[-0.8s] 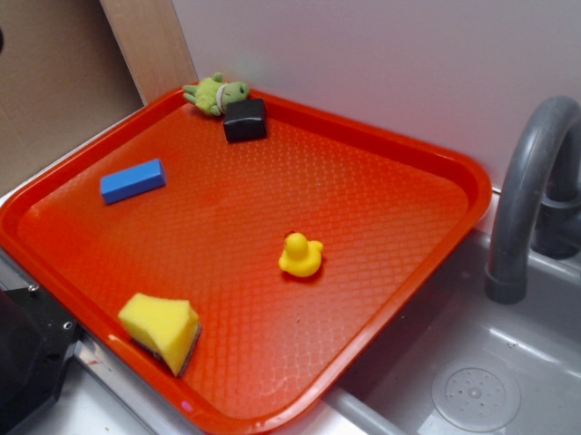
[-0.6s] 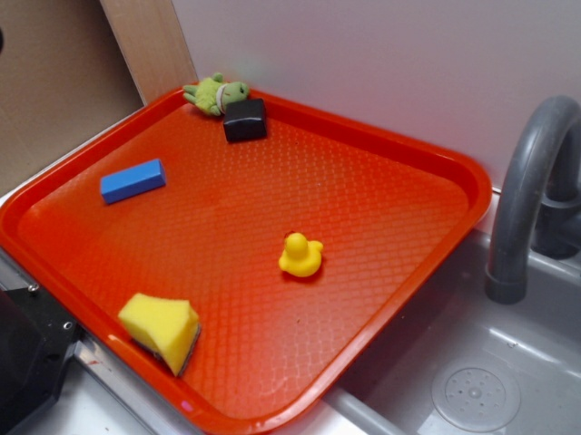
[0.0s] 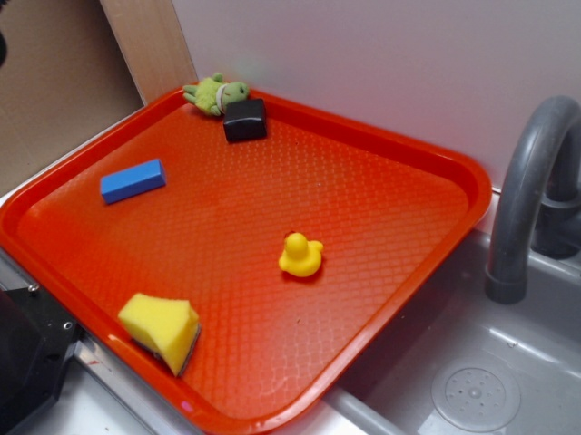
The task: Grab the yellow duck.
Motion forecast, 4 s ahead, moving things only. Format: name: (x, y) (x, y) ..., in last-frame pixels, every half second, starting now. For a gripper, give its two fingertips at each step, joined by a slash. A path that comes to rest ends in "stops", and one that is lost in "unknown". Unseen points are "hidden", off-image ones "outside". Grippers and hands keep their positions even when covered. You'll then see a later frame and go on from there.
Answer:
yellow rubber duck: (300, 256) (300, 256) (300, 256) (300, 256) (300, 256) (300, 250) (291, 233) hidden hidden
robot's right gripper: outside (86, 58)/(118, 89) (172, 84)/(201, 128) (253, 158)/(282, 208) (279, 214)/(301, 267) (285, 240)/(305, 289) (288, 242)/(302, 273) (226, 169)/(246, 192) (121, 67)/(151, 79)

